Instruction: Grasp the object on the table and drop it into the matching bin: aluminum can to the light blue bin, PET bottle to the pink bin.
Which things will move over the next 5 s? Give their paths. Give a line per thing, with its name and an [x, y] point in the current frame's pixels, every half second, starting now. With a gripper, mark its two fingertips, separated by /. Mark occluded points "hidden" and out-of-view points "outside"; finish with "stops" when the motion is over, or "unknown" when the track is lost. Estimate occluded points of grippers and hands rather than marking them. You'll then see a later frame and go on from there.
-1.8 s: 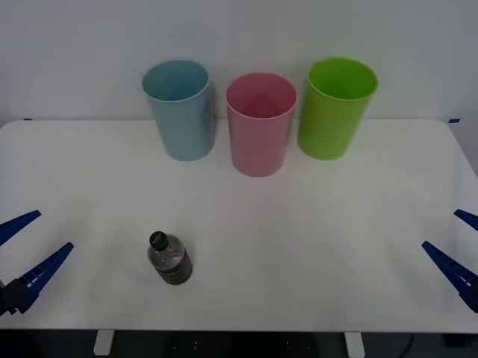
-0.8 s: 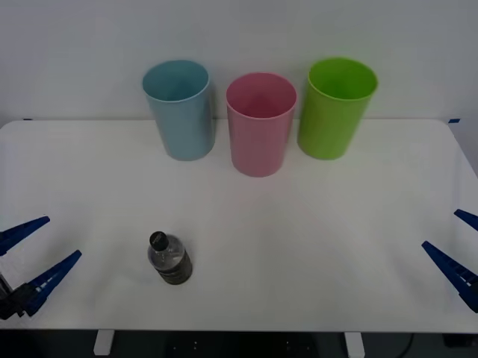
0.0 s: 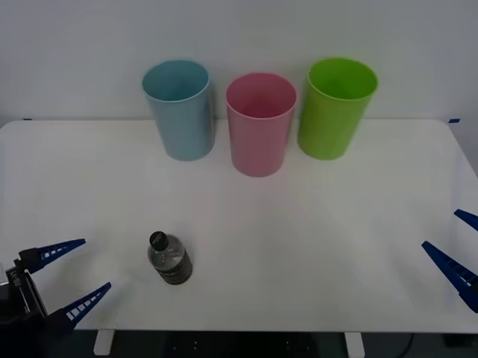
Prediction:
PET bottle with black cap: [170, 259] [170, 259] [170, 259] [170, 259] [170, 259] [170, 259] [168, 255] [163, 250] [152, 237] [140, 215] [133, 181]
robot's left gripper: [105, 280]/[81, 241] [124, 285]/[102, 243] [145, 282]/[125, 241] [165, 277]/[145, 236] [183, 271]/[163, 232] [190, 269]/[170, 231] [186, 257]/[175, 237] [182, 248]/[178, 240] [168, 235]/[163, 228] [154, 211]/[148, 204] [151, 179]/[145, 173]

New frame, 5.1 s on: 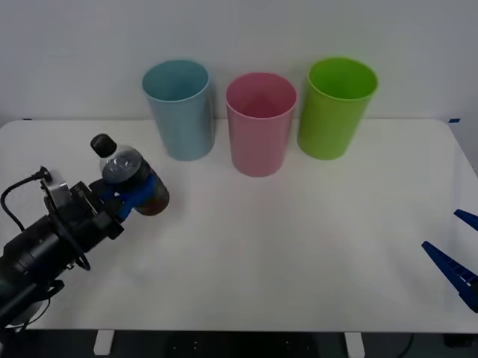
PET bottle with black cap: [132, 176] [118, 135] [126, 87] [165, 61] [203, 52] [237, 47] [249, 45] [257, 72] [259, 133] hidden hidden
robot's left gripper: [150, 172]/[144, 167] [138, 130]/[132, 126] [145, 82]/[138, 79] [180, 57]/[173, 56] [217, 49]/[210, 47] [251, 44]/[243, 41] [266, 43]/[258, 40] [277, 46]/[255, 36] [285, 49]/[248, 35] [270, 55]/[232, 41] [235, 75]/[200, 58]

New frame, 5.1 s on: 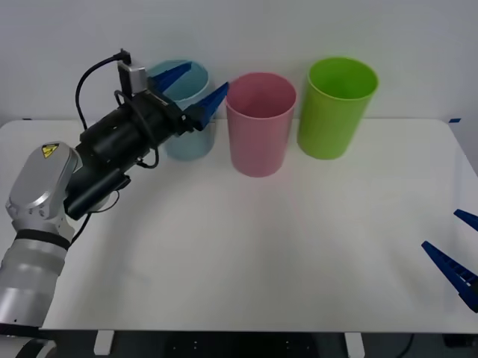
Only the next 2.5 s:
robot's left gripper: [224, 83]/[189, 66] [170, 124]/[138, 100] [122, 174]/[90, 143] [88, 216]/[56, 181] [66, 244]/[34, 210] [43, 265]/[9, 233]

